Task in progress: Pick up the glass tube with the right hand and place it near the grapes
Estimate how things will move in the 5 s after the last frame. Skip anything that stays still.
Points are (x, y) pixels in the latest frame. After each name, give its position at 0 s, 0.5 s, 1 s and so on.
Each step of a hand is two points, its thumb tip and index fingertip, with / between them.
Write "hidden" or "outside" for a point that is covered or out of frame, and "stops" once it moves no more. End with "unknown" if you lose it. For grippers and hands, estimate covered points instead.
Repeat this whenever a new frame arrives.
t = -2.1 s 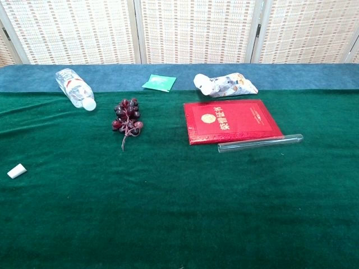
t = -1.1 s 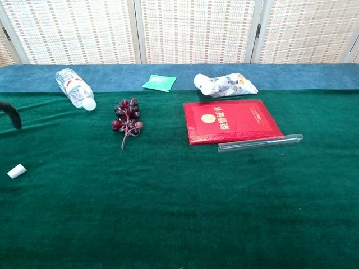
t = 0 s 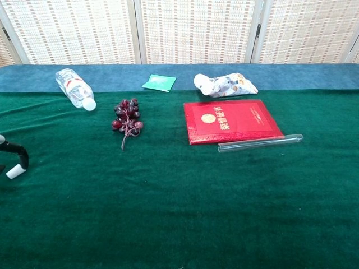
white stopper: (16, 171) (1, 177) (0, 179) (0, 178) (0, 178) (0, 178) (0, 178) (1, 170) (1, 149) (0, 153) (0, 158)
left robot hand: (4, 166)/(25, 169) (0, 182)/(1, 170) (0, 173)/(1, 161) (0, 158)/(3, 146) (0, 173)/(8, 164) (0, 178)/(8, 169) (0, 180)/(3, 172) (0, 172)/(3, 166) (0, 151)/(1, 142) (0, 153)/(0, 143) outside
right robot hand: outside outside outside outside outside outside outside outside outside (316, 122)/(300, 111) (277, 140)/(266, 130)

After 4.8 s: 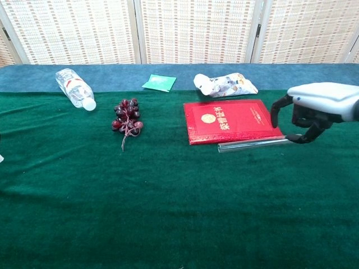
white stopper: (0, 157) (0, 159) (0, 160) (0, 160) (0, 161) hidden (4, 94) (43, 66) (72, 66) (76, 68) (79, 67)
clear glass test tube: (260, 143) (260, 143) (260, 143) (262, 147) (263, 149) (262, 143) (241, 131) (190, 126) (163, 118) (149, 118) (138, 116)
left robot hand: outside outside outside outside outside outside (0, 98)/(4, 87) (35, 68)/(44, 58) (65, 69)/(73, 58) (69, 71)/(79, 59) (71, 70)/(80, 58)
right robot hand: (286, 137)/(275, 127) (264, 145)/(254, 136) (267, 148)/(256, 138) (269, 152)/(260, 142) (267, 154)/(260, 145) (265, 148)/(260, 139) (245, 139)/(240, 130) (196, 138)/(192, 129) (169, 133)/(167, 123) (156, 133)/(154, 123) (146, 131)/(143, 122)

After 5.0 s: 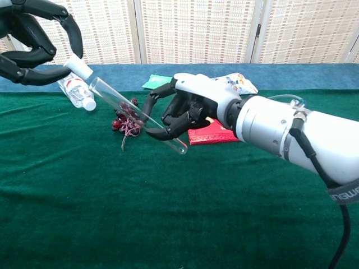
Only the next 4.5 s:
white stopper: (79, 67) (79, 69) (79, 67) (80, 67) (79, 68) (88, 91) (123, 132) (145, 160) (148, 169) (148, 170)
clear glass test tube: (139, 116) (136, 115) (131, 112) (128, 112) (127, 113) (142, 119) (175, 137) (190, 153) (191, 157) (191, 157)
left robot hand: (71, 70)/(80, 58) (72, 72)/(81, 59) (72, 71)/(83, 59) (74, 71)/(84, 59) (76, 73)/(85, 62) (69, 81)/(98, 32) (35, 84)/(67, 28) (19, 88)/(49, 36) (11, 88)/(39, 37) outside
right robot hand: (146, 131)/(143, 122) (144, 130)/(141, 120) (137, 128)/(136, 118) (132, 127)/(131, 117) (130, 127)/(130, 118) (147, 130)/(145, 121) (180, 144)/(176, 135) (197, 158)/(191, 150) (204, 147)/(190, 128) (324, 77)/(294, 49)

